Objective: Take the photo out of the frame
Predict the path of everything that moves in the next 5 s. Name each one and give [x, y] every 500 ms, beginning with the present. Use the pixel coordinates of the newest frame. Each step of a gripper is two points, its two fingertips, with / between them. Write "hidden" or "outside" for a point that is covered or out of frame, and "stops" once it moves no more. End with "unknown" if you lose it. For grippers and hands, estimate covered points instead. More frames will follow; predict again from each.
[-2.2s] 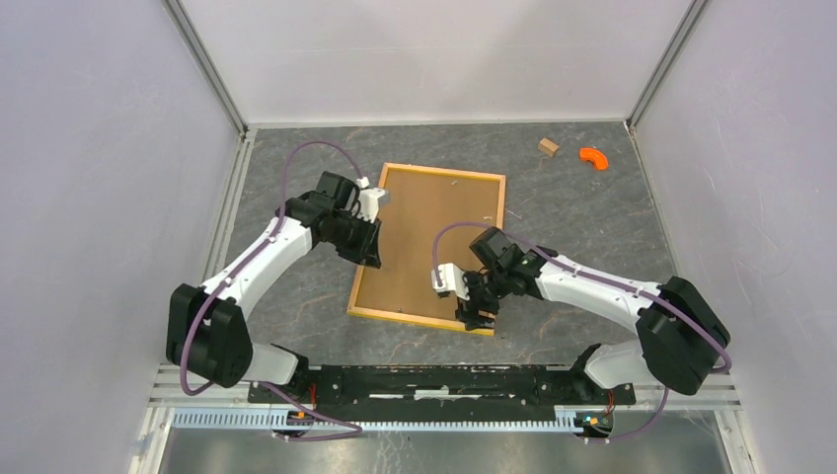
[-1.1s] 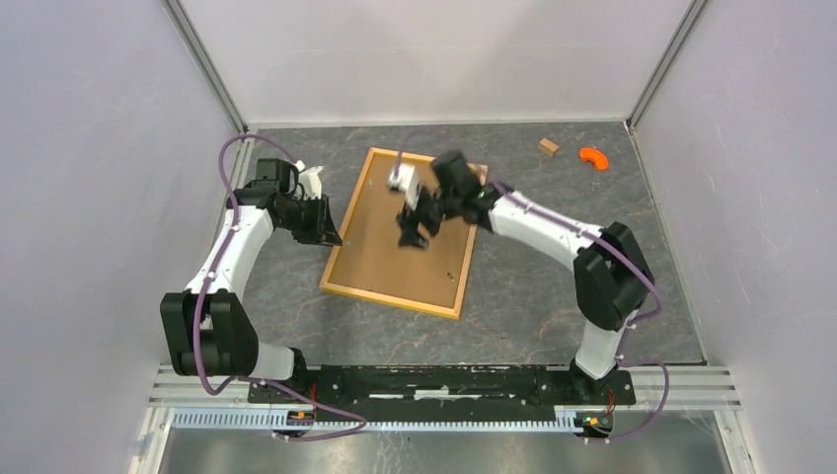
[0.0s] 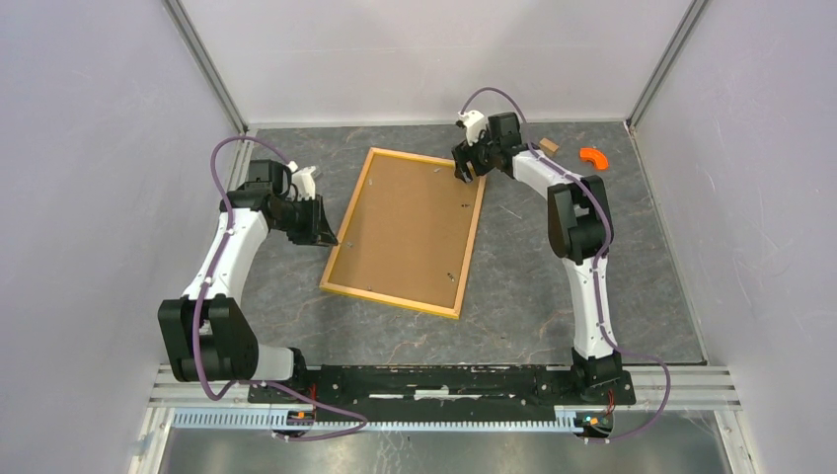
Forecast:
yellow picture frame: [409, 230] [411, 235] [410, 238] [403, 236] [397, 233] [408, 231] [435, 229] [445, 228] stops
brown backing board: [409, 230] [411, 235] [410, 238] [403, 236] [397, 233] [408, 231] [435, 229] [445, 228] stops
robot's left gripper: [332, 242]/[336, 242] [332, 241]/[336, 241] [334, 240]/[339, 240] [334, 240]/[338, 240] [334, 240]/[338, 239] [329, 236]/[334, 236] [334, 240]/[338, 242] [355, 212]/[359, 215] stops
robot's right gripper: [456, 174]/[475, 160] [485, 179]/[488, 177] [503, 236]/[517, 226] [487, 216]/[501, 204] [472, 206]/[485, 195] [482, 198]/[482, 198] [533, 226]/[533, 226] [533, 237]/[533, 237] stops

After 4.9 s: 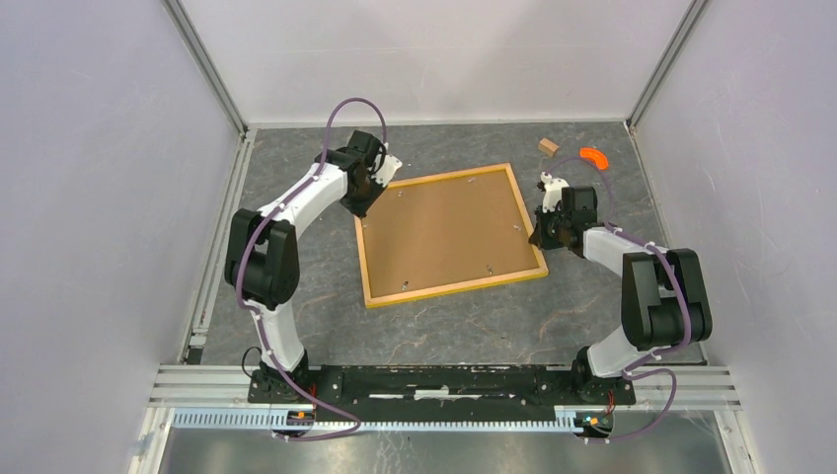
robot's left gripper: [358, 214]/[362, 217] [361, 217]/[364, 220] [359, 218]/[363, 221] [365, 223]/[369, 226] [371, 227]/[375, 229] [362, 234]/[367, 236] [364, 223]/[368, 226] [367, 219]/[371, 221] [385, 214]/[389, 216] [406, 223]/[409, 224] [417, 238]/[421, 238]
robot's right gripper: [533, 240]/[533, 240] [533, 240]/[533, 240] [534, 240]/[534, 240] [535, 240]/[535, 240] [535, 239]/[535, 239] [535, 240]/[535, 240] [535, 241]/[535, 241] [533, 241]/[533, 241] [520, 256]/[541, 248] [465, 250]/[479, 222] [427, 259]/[432, 236]

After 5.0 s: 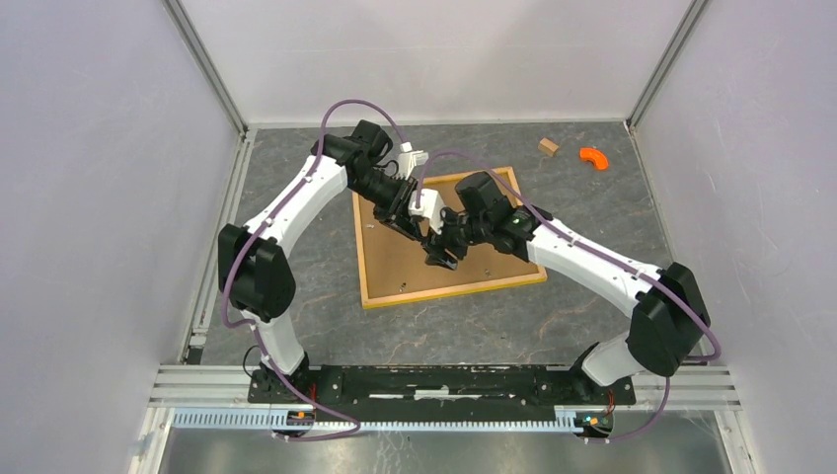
robot's left gripper: [418, 238]/[421, 238] [414, 239]/[421, 241] [365, 195]/[393, 205] [349, 178]/[381, 187] [347, 180]/[380, 188] [346, 187]/[378, 195] [374, 210]/[396, 236] [427, 261]/[433, 297] [453, 269]/[459, 298] [459, 281]/[461, 291] [462, 286]/[462, 289]
robot's right gripper: [426, 260]/[431, 238] [429, 246]/[429, 246] [493, 209]/[493, 209] [572, 212]/[572, 212] [576, 182]/[576, 182] [574, 186]/[580, 185] [567, 179]/[591, 172] [559, 185]/[592, 170] [556, 209]/[588, 197] [548, 235]/[576, 229] [535, 254]/[557, 255]

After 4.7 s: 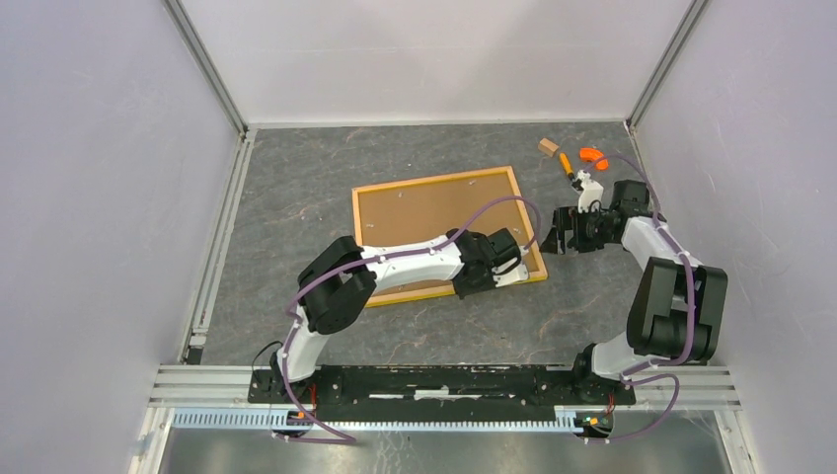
yellow picture frame: [443, 236] [442, 236] [441, 237] [440, 240] [436, 244] [434, 246] [434, 239] [449, 182] [482, 103] [448, 104] [410, 166]
brown backing board: [443, 236] [442, 236] [441, 237] [440, 240] [436, 244] [434, 246] [434, 239] [449, 182] [480, 103] [444, 110] [409, 184]
robot's left gripper: [461, 286]/[462, 289] [463, 283]/[463, 285] [463, 283]/[464, 286] [458, 287]/[459, 290] [453, 294]/[454, 296] [446, 298]/[446, 301] [443, 267]/[448, 304] [387, 166]/[415, 192] [336, 158]/[369, 169] [306, 157]/[342, 159] [254, 157]/[291, 151]
robot's right gripper: [541, 247]/[567, 244] [528, 258]/[545, 265] [519, 265]/[524, 280] [514, 266]/[516, 278] [509, 268]/[510, 282] [501, 277]/[502, 283] [501, 274]/[502, 277] [511, 227]/[513, 229] [538, 137]/[542, 135] [511, 135]/[516, 128] [480, 201]/[481, 190]

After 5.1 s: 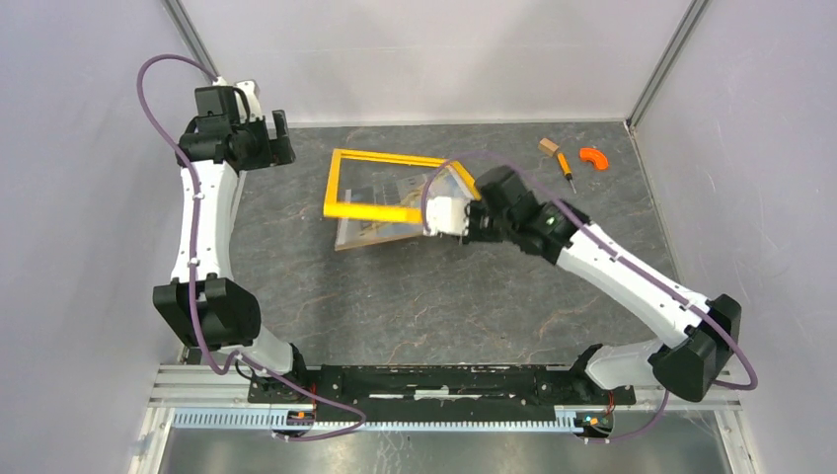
yellow picture frame: [403, 187] [419, 221] [438, 235] [425, 248] [425, 249] [425, 249] [424, 247] [416, 234] [407, 229] [407, 229] [412, 236]
brown backing board: [403, 210] [415, 234] [426, 249] [420, 254] [420, 254] [420, 254] [419, 252] [411, 241] stops
photo of building and sky: [402, 207] [415, 227] [429, 241] [423, 249] [422, 249] [422, 249] [421, 247] [413, 236] [405, 232] [405, 232] [410, 238]
robot's left gripper: [256, 162]/[293, 156] [266, 184]/[302, 178] [281, 205]/[315, 202] [290, 209]/[322, 209] [324, 183]/[351, 192] [362, 176]/[384, 190] [363, 185]/[384, 199] [355, 217]/[369, 225] [350, 233]/[367, 240] [321, 168]/[347, 173] [329, 194]/[351, 197]
robot's right gripper: [474, 224]/[475, 214] [492, 278]/[491, 268] [497, 291]/[497, 282] [492, 298]/[487, 278] [498, 313]/[487, 280] [507, 324]/[497, 290] [492, 309]/[485, 275] [500, 275]/[497, 243] [524, 244]/[526, 212] [527, 246]/[542, 213] [503, 273]/[524, 255]

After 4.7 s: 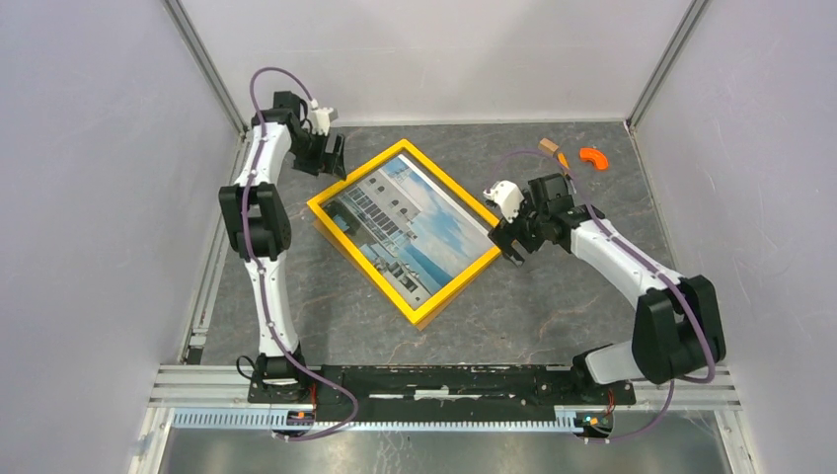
yellow picture frame: [407, 229] [416, 242] [419, 246] [413, 233] [416, 224] [419, 232] [420, 234] [416, 228] [415, 222] [416, 218] [417, 215]
brown backing board: [404, 237] [414, 245] [417, 250] [414, 243] [419, 235] stops
photo of building and sky: [405, 232] [414, 243] [417, 249] [414, 241] [419, 233] stops
robot's left gripper: [322, 174]/[346, 178] [331, 214]/[351, 217] [328, 239]/[350, 241] [320, 233]/[343, 233] [333, 252]/[353, 250] [326, 256]/[351, 257] [356, 254]/[367, 279] [376, 281]/[378, 294] [381, 275]/[382, 280] [381, 264]/[383, 277] [380, 259]/[384, 286]
robot's right gripper: [505, 254]/[525, 227] [498, 291]/[518, 279] [491, 278]/[512, 273] [480, 242]/[500, 239] [475, 213]/[496, 203] [487, 234]/[509, 222] [501, 233]/[522, 222] [511, 243]/[533, 233] stops

